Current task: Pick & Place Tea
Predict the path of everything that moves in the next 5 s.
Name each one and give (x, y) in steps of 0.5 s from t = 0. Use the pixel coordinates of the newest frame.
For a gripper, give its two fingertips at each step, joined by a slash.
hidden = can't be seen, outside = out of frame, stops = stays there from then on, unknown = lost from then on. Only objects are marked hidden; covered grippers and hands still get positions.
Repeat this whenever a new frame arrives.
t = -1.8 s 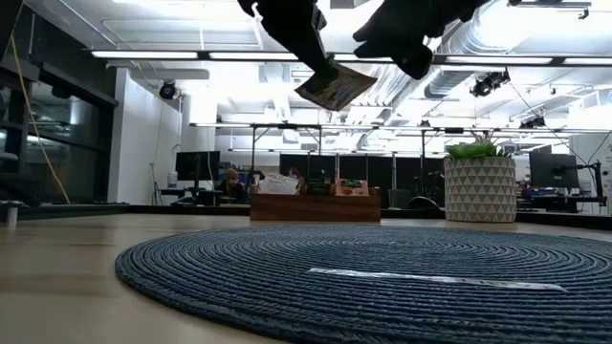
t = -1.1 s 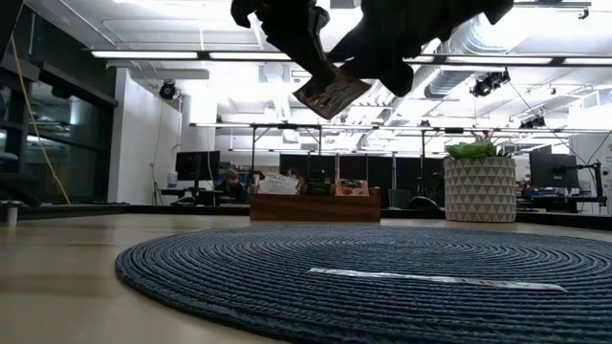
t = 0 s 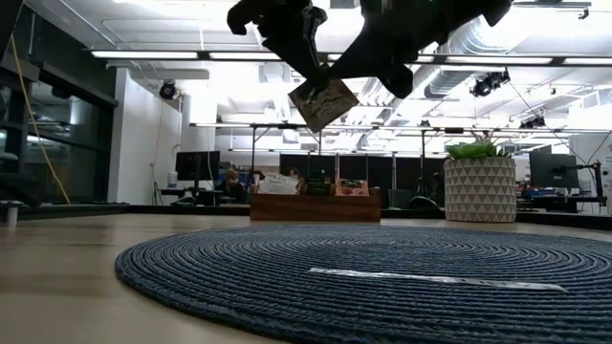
tea bag packet: (323, 101) (328, 170) (332, 225) (332, 225) (332, 225) (331, 223) (335, 222) (340, 222) (340, 222) (337, 217) (334, 210)
round blue woven placemat: (394, 244) (394, 244) (394, 244) (394, 244) (394, 244) (394, 244) (399, 244) (405, 245) stops
robot's left gripper: (317, 86)/(317, 86) (317, 87)/(311, 89) (304, 100)/(303, 100) (277, 180)/(277, 180) (299, 187)/(299, 187) (309, 214)/(309, 214) (310, 237)/(310, 237) (310, 245)/(310, 245) stops
robot's right gripper: (330, 74)/(330, 74) (335, 85)/(335, 85) (343, 134)/(343, 134) (342, 197)/(342, 197) (346, 202)/(346, 202) (347, 202)/(347, 202) (351, 204)/(351, 205) (357, 205)/(353, 195) (357, 221)/(351, 206) (344, 229)/(337, 214) (326, 201)/(326, 201)

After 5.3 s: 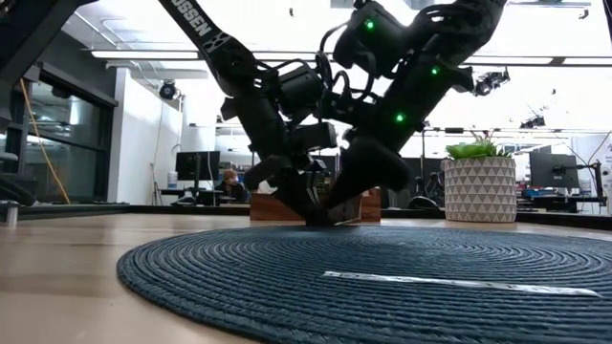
tea bag packet: (335, 207) (332, 205) (323, 189) (322, 149) (322, 116) (320, 107) (320, 107) (320, 107) (323, 107) (318, 113) (312, 130)
robot's left gripper: (309, 245)/(309, 245) (302, 207)/(302, 207) (279, 167)/(279, 167) (266, 148)/(266, 148) (302, 107)/(302, 107) (305, 93)/(305, 92) (303, 99)/(298, 90) (314, 111)/(312, 102) (312, 112)/(312, 112) (312, 112)/(312, 112) (302, 135)/(302, 135)
robot's right gripper: (325, 204)/(325, 204) (331, 209)/(331, 209) (315, 177)/(315, 177) (329, 130)/(329, 130) (326, 97)/(326, 97) (327, 95)/(327, 95) (327, 95)/(327, 95) (327, 95)/(327, 95) (327, 95)/(327, 95) (335, 66)/(334, 75) outside/(380, 2)

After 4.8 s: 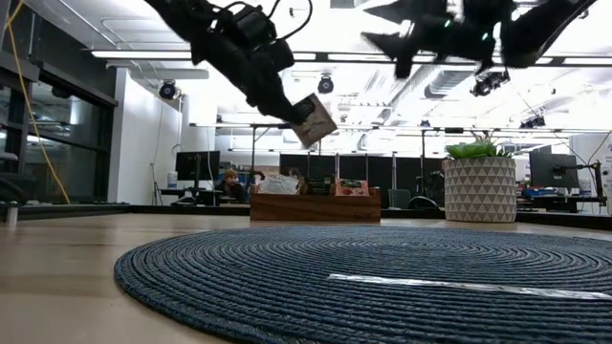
tea bag packet: (311, 120) (313, 145) (315, 169) (315, 171) (315, 174) (315, 176) (316, 180) (317, 185) (318, 193) stops
robot's left gripper: (303, 122)/(303, 122) (312, 151)/(312, 151) (305, 164)/(305, 164) (308, 161)/(308, 161) (309, 178)/(309, 178) (303, 179)/(303, 179) (306, 178)/(306, 178) (309, 183)/(309, 183) (309, 173)/(309, 177) (287, 154)/(286, 158) (272, 132)/(272, 135)
robot's right gripper: (360, 13)/(358, 33) outside outside outside outside outside outside outside outside outside outside/(423, 4)

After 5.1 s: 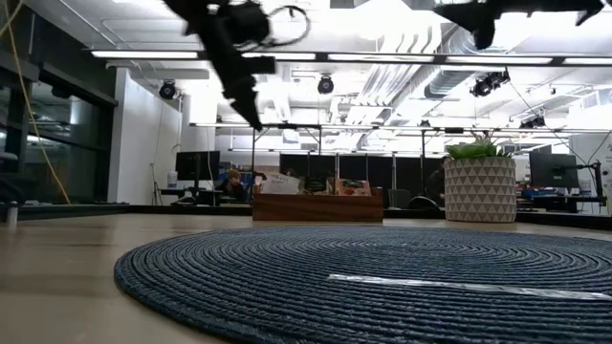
robot's left gripper: (263, 128)/(264, 131) (212, 114)/(216, 114) (186, 110)/(189, 107) (184, 103)/(186, 98) (176, 107)/(177, 101) (167, 109)/(168, 105) (169, 106)/(168, 102) (162, 124)/(161, 127) (172, 111)/(166, 116) stops
robot's right gripper: outside/(431, 6) (444, 20)/(443, 44) (464, 28)/(458, 57) (471, 27)/(467, 56) (469, 45)/(470, 72) (464, 72)/(470, 96) (456, 91)/(461, 112) (462, 125)/(468, 131) (458, 125)/(463, 131) (459, 130)/(465, 136) (459, 131)/(465, 136)

